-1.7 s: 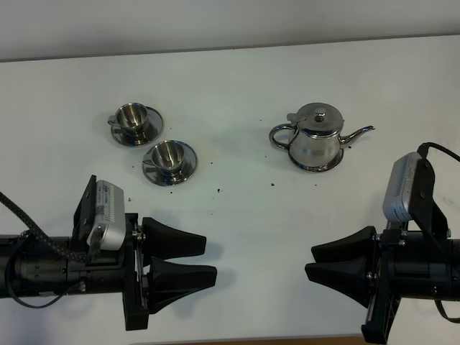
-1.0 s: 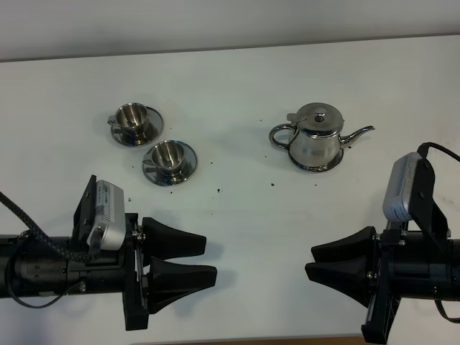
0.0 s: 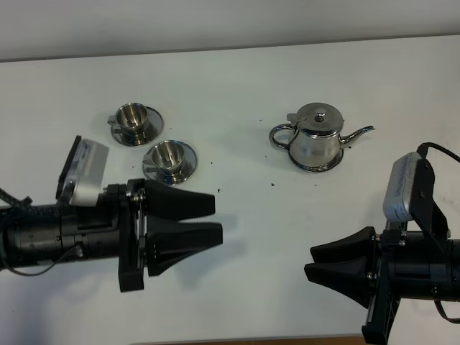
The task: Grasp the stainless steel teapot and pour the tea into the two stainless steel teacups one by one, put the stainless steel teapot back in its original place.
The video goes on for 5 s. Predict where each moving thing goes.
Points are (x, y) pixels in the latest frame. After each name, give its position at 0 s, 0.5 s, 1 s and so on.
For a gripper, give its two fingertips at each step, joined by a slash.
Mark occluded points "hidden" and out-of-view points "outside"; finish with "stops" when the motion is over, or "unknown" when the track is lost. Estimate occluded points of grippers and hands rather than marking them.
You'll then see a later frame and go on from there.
left gripper: (214, 205)/(222, 234) (190, 165)/(206, 190) (165, 125)/(189, 146) outside outside outside outside outside outside outside outside
right gripper: (305, 272)/(312, 254) (324, 222)/(334, 207) (342, 172)/(356, 161) (346, 151)/(362, 141) (346, 139)/(362, 130) (346, 127)/(362, 118) (317, 127)/(332, 119) (281, 131)/(292, 124) (269, 129)/(278, 124) (260, 129)/(267, 122) (252, 105)/(259, 100)

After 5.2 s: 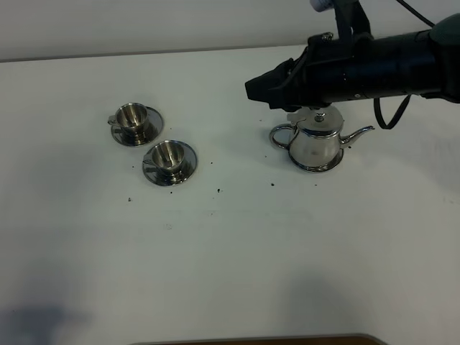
right gripper: (247, 91)/(254, 86) (211, 109)/(217, 102) (224, 123)/(228, 114) (241, 134)/(243, 124) (261, 142)/(264, 131) (274, 152)/(277, 140) (277, 163)/(280, 150) (280, 174)/(286, 161) (282, 172)/(285, 159) (282, 165)/(283, 152) (287, 171)/(289, 157)

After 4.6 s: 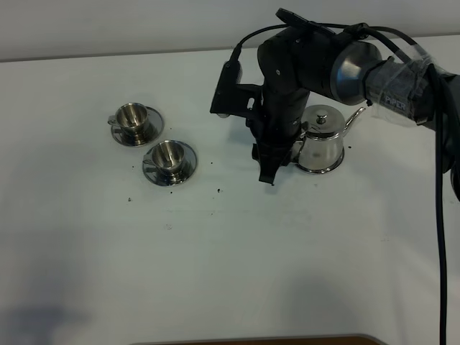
right gripper: (282, 163)/(282, 150) (289, 173)/(291, 160) (295, 184)/(301, 170) (295, 189)/(302, 176) (283, 195)/(292, 183) (281, 196)/(290, 184) (282, 195)/(292, 183) (284, 193)/(294, 181) (294, 198)/(306, 185) (312, 199)/(329, 179) (314, 201)/(337, 178)

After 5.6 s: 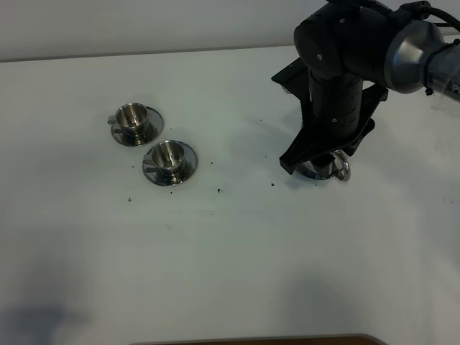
right gripper: (321, 165)/(345, 142) (339, 165)/(364, 142) (335, 169)/(359, 147) (334, 170)/(356, 148) (333, 175)/(355, 154) (336, 181)/(358, 160) (338, 181)/(357, 163) (342, 175)/(353, 161) (343, 171)/(352, 160) stops

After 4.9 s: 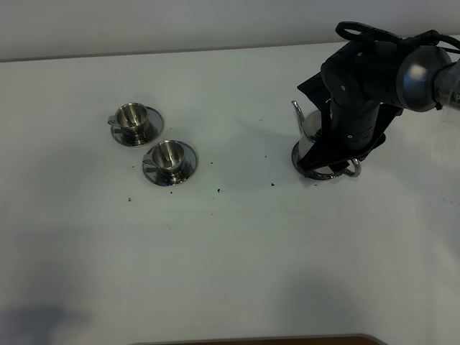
stainless steel teapot: (324, 142) (324, 141) (324, 141) (324, 141) (325, 141) (311, 127) (290, 112) (244, 98) (203, 97) (179, 104) (184, 103)
right gripper: (339, 170)/(350, 157) (341, 169)/(350, 159) (343, 168)/(349, 160) (345, 168)/(350, 160) (346, 168)/(351, 160) (337, 154)/(343, 146) (321, 138)/(326, 131) (277, 118)/(281, 110) (236, 110)/(239, 102) (215, 114)/(216, 107) (217, 109)/(218, 102)

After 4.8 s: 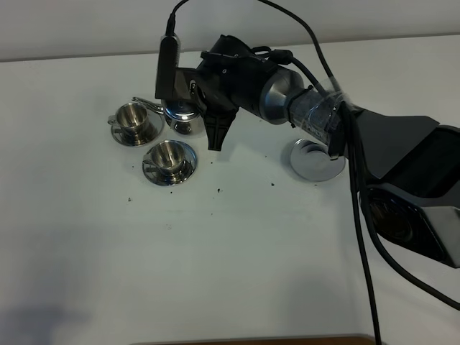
stainless steel teapot: (185, 108) (182, 98) (180, 95) (180, 93) (180, 88) (175, 82) (172, 86) (170, 82) (167, 77) (170, 73) (172, 69)
right gripper: (219, 116)/(220, 109) (215, 101)/(215, 94) (213, 93)/(212, 86) (212, 84)/(210, 77) (210, 75)/(208, 68) (204, 67)/(200, 61) (200, 70)/(196, 64) (197, 66)/(193, 61) (194, 61)/(189, 56) (196, 57)/(191, 52) (200, 54)/(195, 49)

